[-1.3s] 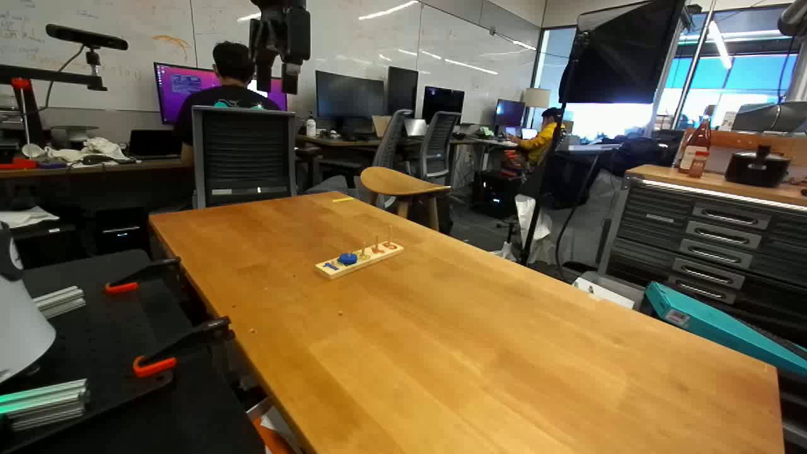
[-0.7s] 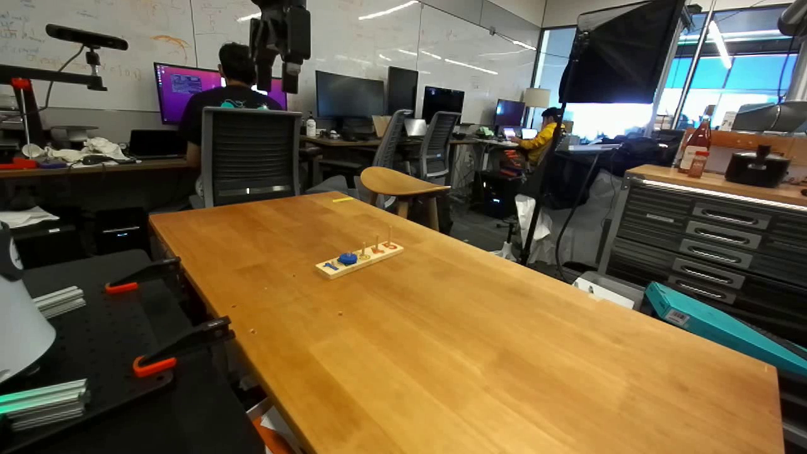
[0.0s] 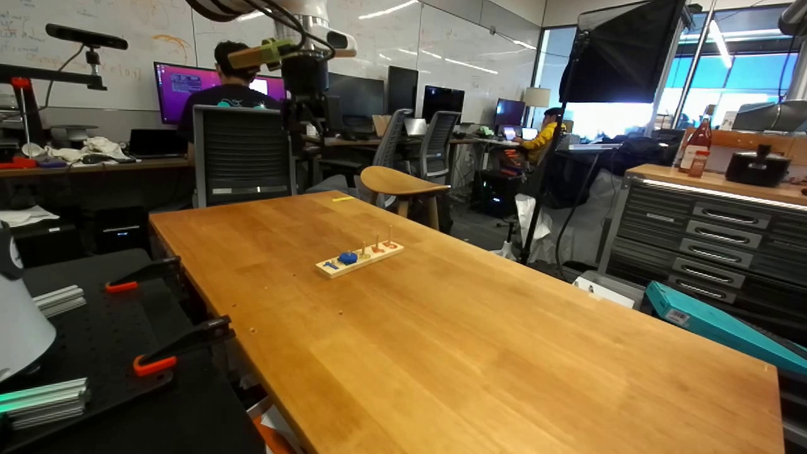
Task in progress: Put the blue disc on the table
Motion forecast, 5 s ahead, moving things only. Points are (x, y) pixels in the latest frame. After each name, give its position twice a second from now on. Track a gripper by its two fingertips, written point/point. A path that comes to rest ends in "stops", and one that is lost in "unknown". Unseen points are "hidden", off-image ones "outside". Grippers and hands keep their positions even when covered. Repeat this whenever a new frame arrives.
blue disc: (348, 259) (348, 259) (348, 259) (348, 259) (348, 258) (346, 256) (348, 251) (360, 235) (371, 234) (382, 274) (386, 282)
gripper: (327, 160)/(299, 157) (352, 215)/(325, 208) (358, 245)/(333, 236) (360, 254)/(336, 243) (355, 261)/(334, 251) (350, 263)/(339, 257) (349, 252)/(338, 247) (347, 224)/(336, 220) (379, 235)/(368, 231) (380, 263)/(364, 255) (383, 233)/(359, 225)

